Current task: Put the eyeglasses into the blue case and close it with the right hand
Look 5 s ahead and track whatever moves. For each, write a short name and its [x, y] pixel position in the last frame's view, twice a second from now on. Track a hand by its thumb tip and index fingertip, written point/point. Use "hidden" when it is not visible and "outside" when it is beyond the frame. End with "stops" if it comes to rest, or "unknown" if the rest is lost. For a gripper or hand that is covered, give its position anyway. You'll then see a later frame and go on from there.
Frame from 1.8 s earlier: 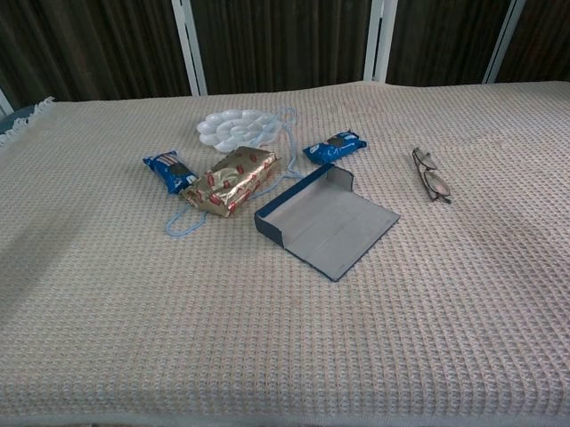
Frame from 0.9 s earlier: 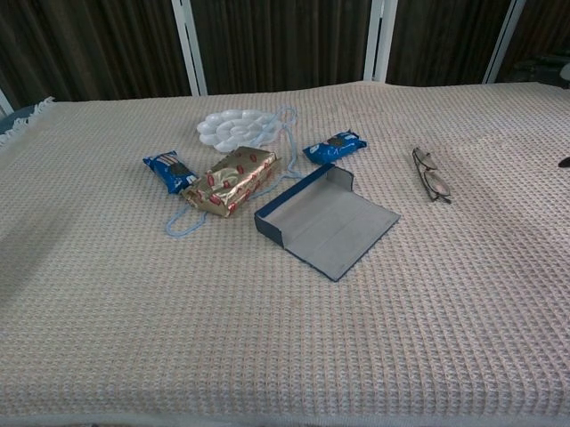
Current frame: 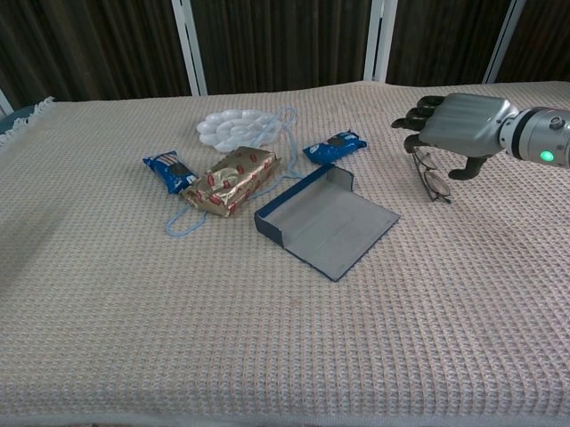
wire-frame eyeglasses: [431, 175] [431, 175] [437, 176] [458, 181] [475, 185] [478, 186] [477, 188] [463, 194] [420, 207] [369, 218] [337, 223]
right robot hand: [450, 175]/[410, 151] [451, 184]/[404, 157] [472, 190]/[424, 166] [491, 194]/[451, 169] [503, 196]/[473, 173] [488, 193]/[475, 180] [479, 190]/[475, 183] [463, 193]/[464, 188] [420, 203]/[422, 199] [368, 214]/[370, 210] [337, 220]/[333, 212]

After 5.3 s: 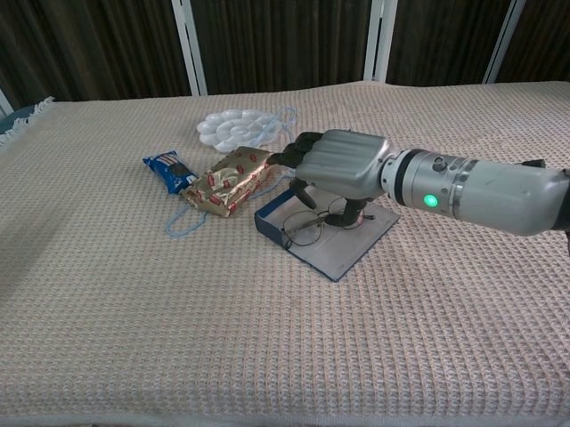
wire-frame eyeglasses: [325, 222] [325, 222] [325, 222] [323, 219] [316, 216] [305, 215] [297, 211] stops
right robot hand: [326, 219]/[313, 206] [352, 213]/[297, 167] [341, 214]/[271, 150] [333, 215]/[265, 149] [320, 213]/[257, 147] [303, 213]/[244, 144] [292, 206]/[239, 133] [293, 200]/[241, 126] [362, 223]/[309, 161] [393, 243]/[357, 203] [380, 247]/[367, 226]

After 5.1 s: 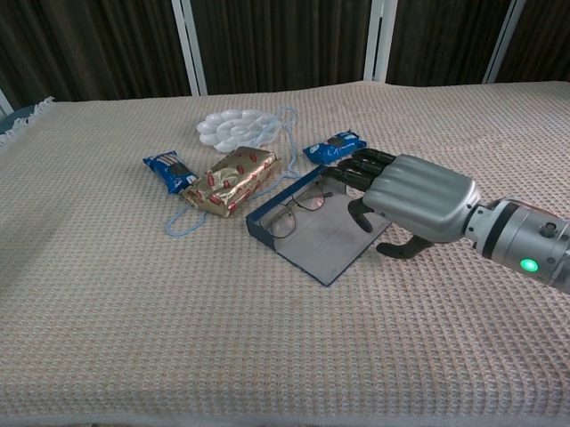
wire-frame eyeglasses: [295, 209] [295, 209] [294, 209] [294, 208] [292, 208] [286, 205] [281, 204] [279, 203] [284, 203] [309, 209] [354, 228]
blue glasses case: [317, 225] [317, 225] [317, 224] [316, 223] [314, 221] [307, 217] [299, 212] [291, 207] [294, 207] [319, 210] [368, 232]
right robot hand: [378, 247]/[370, 230] [373, 247]/[362, 230] [371, 244]/[361, 228] [370, 241]/[359, 224] [369, 239]/[355, 221] [362, 230]/[346, 210] [352, 220]/[336, 200] [335, 214]/[328, 200] [332, 217]/[334, 210] [358, 220]/[360, 213] [410, 247]/[411, 240]

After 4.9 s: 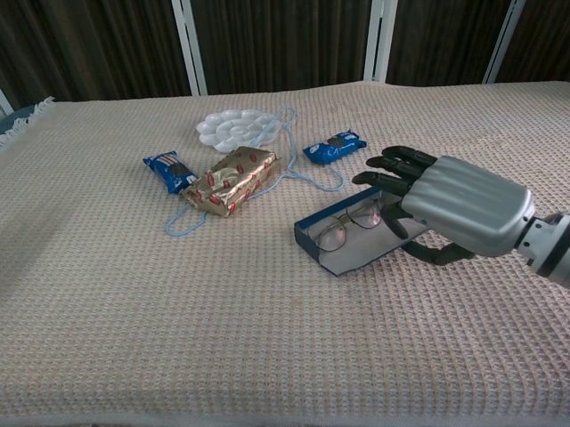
wire-frame eyeglasses: [348, 224] [361, 231] [364, 229] [364, 226] stops
blue glasses case: [362, 230] [374, 232] [371, 229] [366, 224] stops
right robot hand: [403, 245]/[404, 237] [406, 239]/[407, 231] [393, 224]/[395, 215] [382, 215]/[383, 203] [371, 209]/[369, 192] [375, 207]/[342, 160] [377, 209]/[330, 145] [380, 206]/[349, 162] [390, 215]/[371, 187] [390, 223]/[368, 197] [409, 209]/[380, 169]

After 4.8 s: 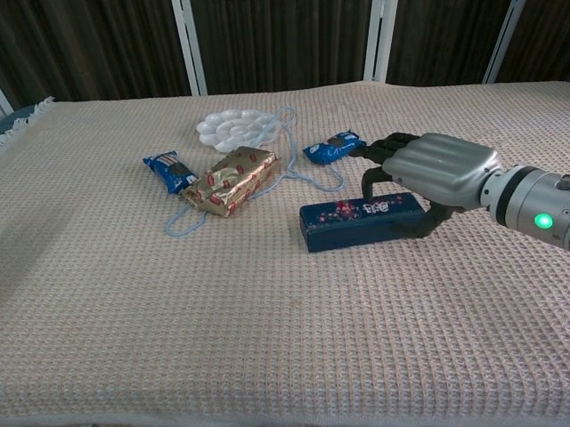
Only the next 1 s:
right robot hand: [393, 227]/[368, 200] [433, 182]/[398, 121] outside

